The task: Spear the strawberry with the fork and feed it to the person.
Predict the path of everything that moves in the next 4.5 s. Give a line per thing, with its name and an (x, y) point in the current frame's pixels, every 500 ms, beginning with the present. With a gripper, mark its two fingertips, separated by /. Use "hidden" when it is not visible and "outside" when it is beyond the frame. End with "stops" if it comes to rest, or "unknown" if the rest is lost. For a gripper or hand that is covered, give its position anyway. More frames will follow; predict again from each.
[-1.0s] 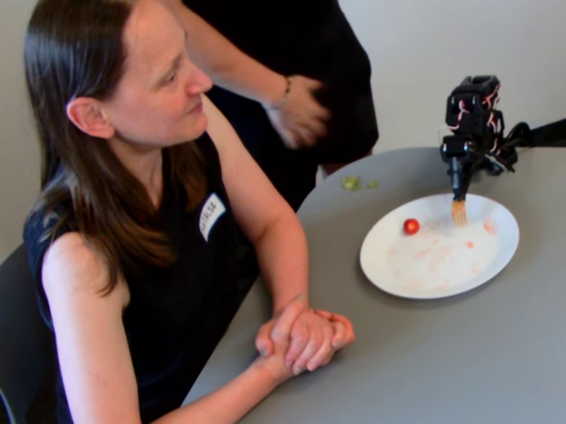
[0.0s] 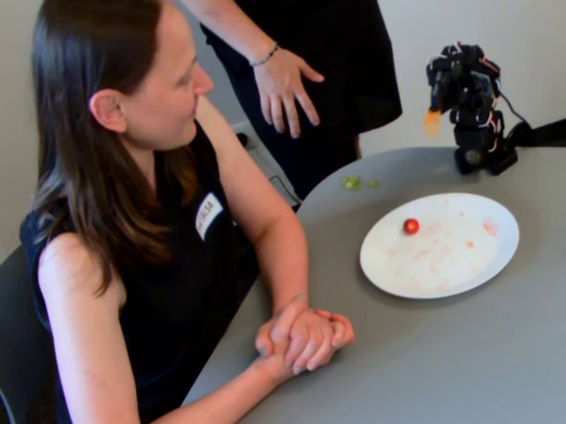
small red strawberry: (411, 226) (411, 226) (411, 226) (411, 226) (408, 224) (398, 176) (380, 45) (310, 44) (253, 89) hidden
orange plastic fork: (433, 115) (378, 165) (398, 190) (405, 202) (409, 206) (402, 161) (398, 37) (329, 33) (275, 64) (295, 20)
black robot gripper: (432, 110)/(438, 111) (375, 163)/(381, 164) (395, 191)/(401, 191) (401, 202)/(408, 202) (406, 209)/(412, 209) (400, 165)/(404, 166) (397, 32)/(400, 38) (330, 27)/(332, 36) (274, 61)/(276, 69) (298, 15)/(300, 23)

